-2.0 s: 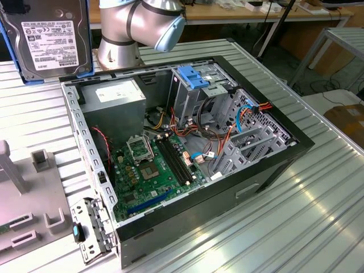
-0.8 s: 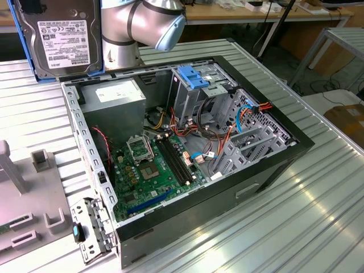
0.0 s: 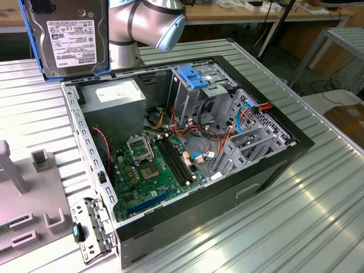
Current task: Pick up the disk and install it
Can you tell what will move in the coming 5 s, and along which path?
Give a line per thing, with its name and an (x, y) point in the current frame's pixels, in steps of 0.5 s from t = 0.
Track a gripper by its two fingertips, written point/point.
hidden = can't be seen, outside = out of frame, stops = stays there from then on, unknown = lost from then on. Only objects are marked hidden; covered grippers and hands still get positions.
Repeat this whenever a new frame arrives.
hard disk in blue caddy: (69, 33) (75, 33) (83, 32) (94, 32) (113, 31) (134, 30) (150, 30) (158, 30) (158, 30) (159, 30) (161, 32)
gripper: (39, 5)/(43, 15) (48, 4)/(52, 14) (54, 4)/(59, 14) (64, 4)/(69, 14) (86, 4)/(91, 13) (114, 5)/(120, 13) (135, 5)/(142, 13) (141, 5)/(148, 13) (141, 5)/(148, 13) (141, 5)/(148, 13) (143, 7)/(150, 16)

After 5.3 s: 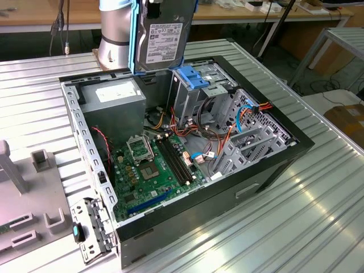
hard disk in blue caddy: (163, 34) (167, 39) (173, 44) (180, 50) (188, 56) (196, 62) (205, 67) (214, 73) (223, 78) (230, 83) (237, 88)
gripper: (145, 9)/(152, 17) (147, 12)/(155, 20) (159, 25)/(167, 35) (166, 27)/(174, 36) (172, 31)/(181, 42) (180, 38)/(189, 48) (196, 41)/(206, 51) (205, 47)/(214, 57) (211, 54)/(221, 65) (219, 61)/(229, 72) (228, 69)/(239, 81)

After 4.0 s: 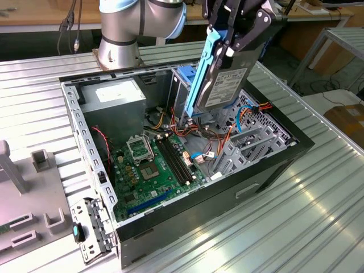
hard disk in blue caddy: (223, 78) (230, 83) (237, 88) (244, 92) (252, 97) (256, 100) (260, 102) (264, 104) (267, 107) (266, 109) (265, 111)
gripper: (211, 54)/(221, 65) (219, 61)/(229, 72) (228, 69)/(239, 81) (240, 70)/(250, 81) (246, 75)/(256, 86) (254, 81)/(264, 92) (264, 81)/(274, 91) (267, 84)/(277, 94) (265, 88)/(275, 98) (265, 91)/(276, 101) (264, 94)/(274, 104)

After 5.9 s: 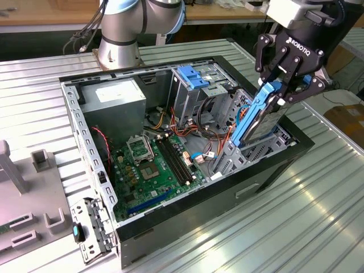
hard disk in blue caddy: (263, 115) (262, 116) (262, 116) (250, 137) (242, 150) stops
gripper: (261, 98)/(272, 109) (261, 101)/(271, 111) (261, 101)/(270, 111) (260, 101)/(270, 111) (259, 100)/(272, 113) (259, 101)/(271, 114) (264, 109)/(267, 112) (267, 114)/(267, 114) (265, 118)/(265, 118) (262, 123)/(262, 123) (256, 133)/(256, 133)

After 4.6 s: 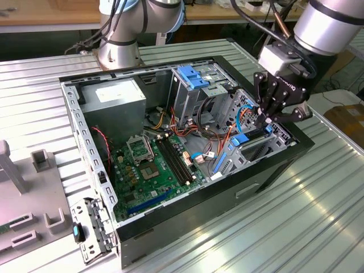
gripper: (261, 124)/(262, 124) (255, 134)/(255, 135) (254, 135)/(254, 135) (257, 131)/(257, 131) (257, 131)/(257, 131) (257, 131)/(257, 131) (257, 131)/(257, 131) (260, 127)/(260, 128) (268, 116)/(268, 116) stops

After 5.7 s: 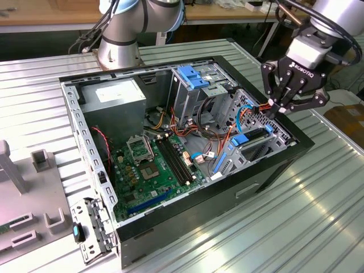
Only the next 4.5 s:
gripper: (271, 115)/(272, 115) (279, 111)/(279, 111) (282, 108)/(282, 108) (279, 103)/(286, 108) (277, 102)/(288, 108) (273, 101)/(285, 107) (269, 101)/(281, 106) stops

